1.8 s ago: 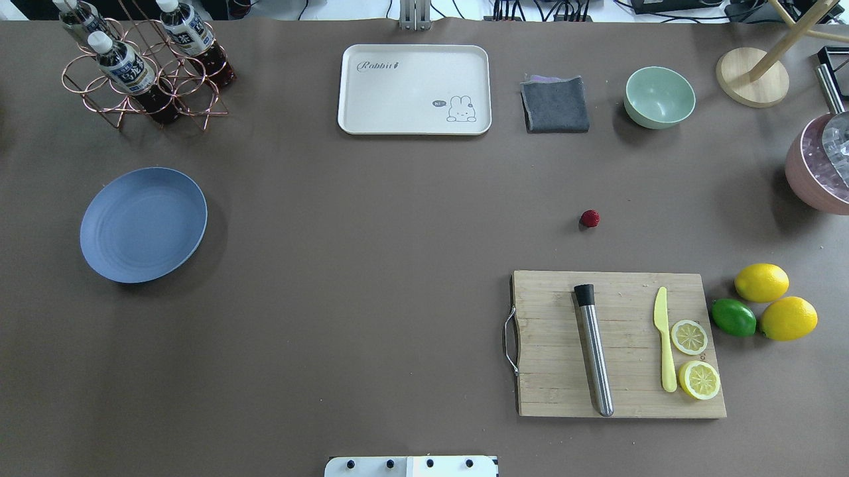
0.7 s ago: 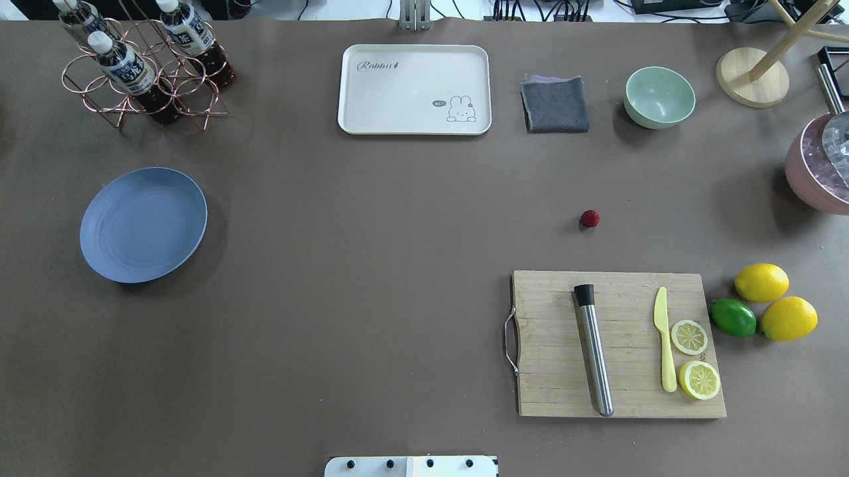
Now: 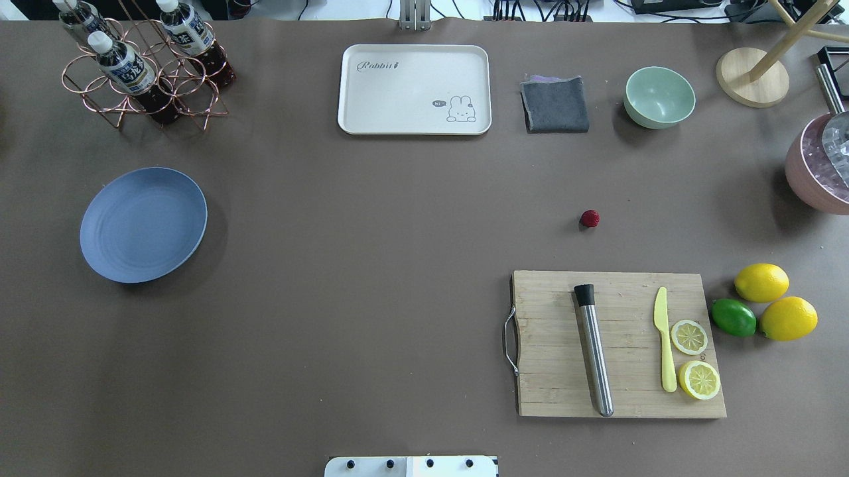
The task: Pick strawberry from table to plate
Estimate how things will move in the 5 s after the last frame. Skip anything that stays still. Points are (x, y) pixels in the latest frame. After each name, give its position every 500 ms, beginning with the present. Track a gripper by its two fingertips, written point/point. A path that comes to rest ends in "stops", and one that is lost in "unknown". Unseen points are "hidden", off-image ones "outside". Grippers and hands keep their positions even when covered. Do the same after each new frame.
blue plate: (143, 225) (143, 225) (143, 225) (143, 225) (143, 225) (143, 225) (143, 225) (143, 225) (153, 220) (179, 206) (212, 184)
robot's left gripper: outside outside outside outside outside outside/(8, 182) (27, 189)/(65, 192) (73, 199)/(103, 201) (102, 209)/(108, 210) (120, 197)/(122, 197) (154, 185)/(156, 184)
robot's right gripper: outside outside outside outside (788, 178)/(832, 169) (693, 177)/(739, 171) (612, 189)/(656, 188) (580, 201)/(623, 199) (573, 210)/(607, 208) (581, 217)/(592, 217) (590, 204)/(621, 203)

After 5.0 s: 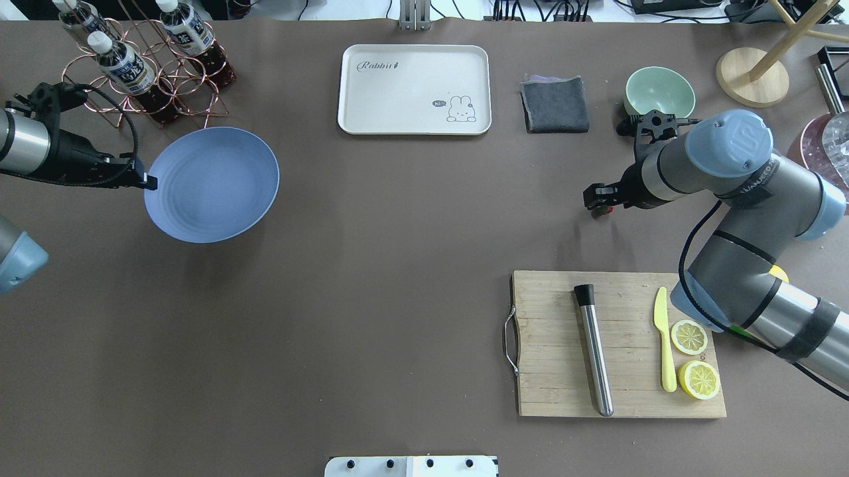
blue plate: (212, 184) (270, 202) (328, 219) (376, 233) (388, 235) stops
red strawberry: (602, 209) (603, 209) (603, 208) (604, 208) (603, 209) (604, 209) (605, 209) (602, 209) (581, 202) (552, 193) hidden
robot's left gripper: (154, 185)/(156, 184) (208, 193)/(209, 192) (272, 221)/(274, 220) (323, 240)/(325, 240) (319, 230)/(329, 227) (271, 193)/(314, 184) (261, 185)/(305, 175) (251, 185)/(295, 175) (221, 171)/(266, 162) (87, 145)/(132, 144) outside
robot's right gripper: (590, 204)/(621, 203) (598, 187)/(640, 186) (607, 193)/(648, 190) (610, 195)/(651, 193) (610, 197)/(651, 195) (599, 196)/(638, 194) (586, 201)/(624, 201) (587, 207)/(619, 206) (587, 206)/(604, 206) (553, 194)/(570, 195) (471, 189)/(489, 191)

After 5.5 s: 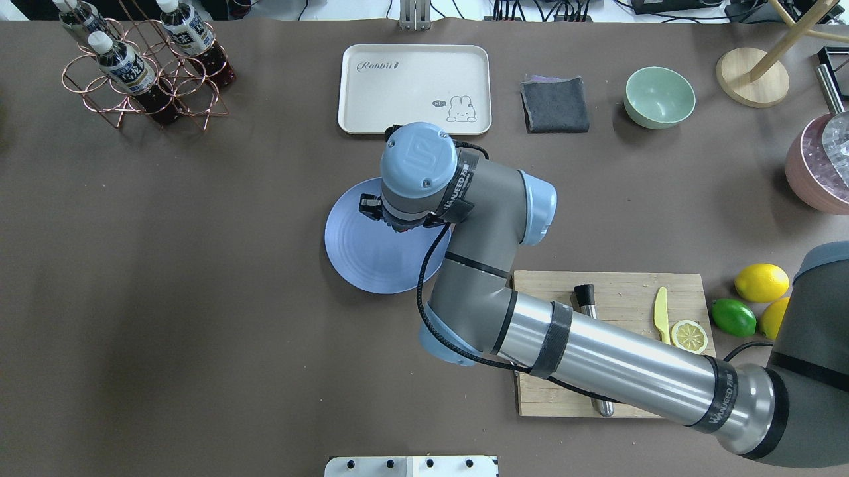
robot's right gripper: (392, 220)/(410, 223) (378, 238)/(396, 240) (374, 237)/(392, 240) (373, 231)/(396, 234) (370, 199)/(418, 204) (455, 135)/(505, 137) (634, 97)/(689, 86) (836, 120)/outside outside outside outside

